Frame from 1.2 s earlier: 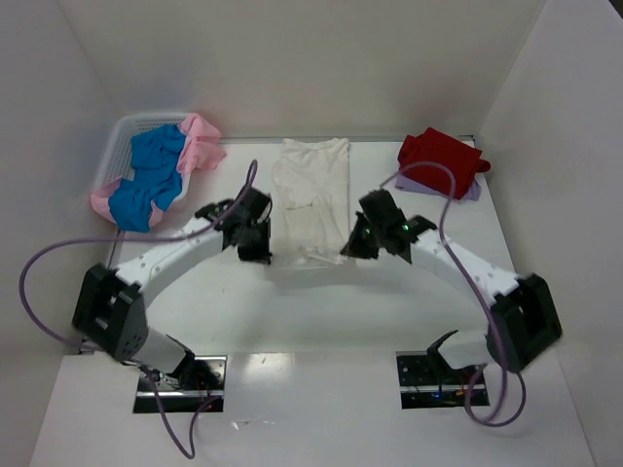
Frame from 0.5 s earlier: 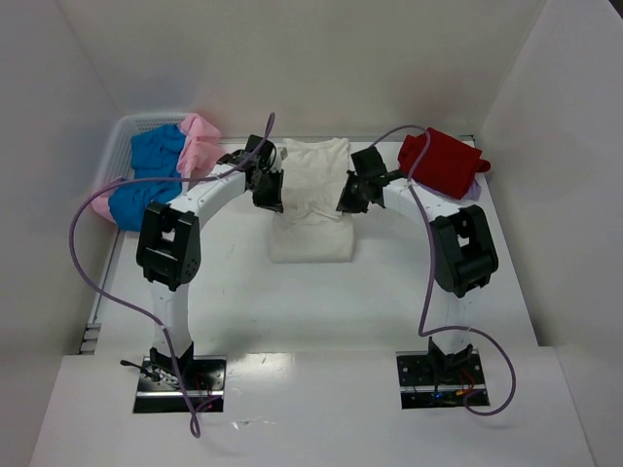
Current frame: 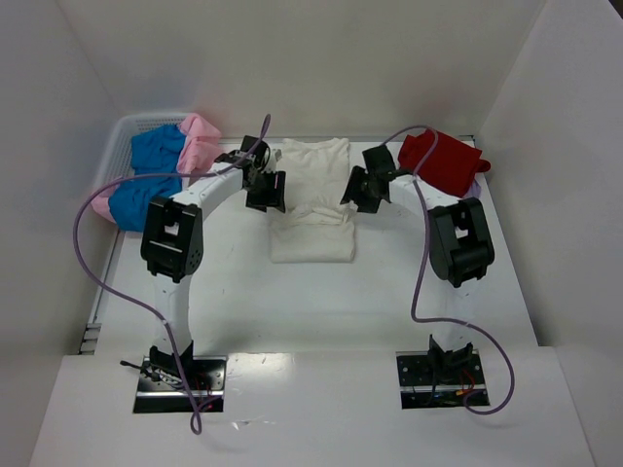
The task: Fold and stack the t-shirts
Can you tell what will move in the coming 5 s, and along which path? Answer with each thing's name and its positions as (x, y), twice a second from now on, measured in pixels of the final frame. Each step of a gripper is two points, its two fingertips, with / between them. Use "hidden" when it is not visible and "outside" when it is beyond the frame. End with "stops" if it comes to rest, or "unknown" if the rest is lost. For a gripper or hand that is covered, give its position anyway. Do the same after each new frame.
robot's left gripper: (266, 211)/(284, 211) (265, 202)/(286, 203) (293, 242)/(311, 243) (291, 246)/(311, 246) (291, 247)/(311, 246) (287, 232)/(308, 232) (290, 203)/(295, 203) (292, 213)/(294, 213) (281, 206)/(285, 205) (278, 196)/(289, 195) (294, 196)/(294, 196)
robot's right gripper: (342, 203)/(357, 210) (345, 185)/(350, 187) (320, 218)/(325, 220) (320, 227)/(326, 229) (315, 196)/(322, 198) (345, 153)/(353, 156) (345, 197)/(345, 197) (335, 211)/(335, 211) (351, 202)/(351, 202) (353, 187)/(353, 187) (321, 181)/(321, 181)

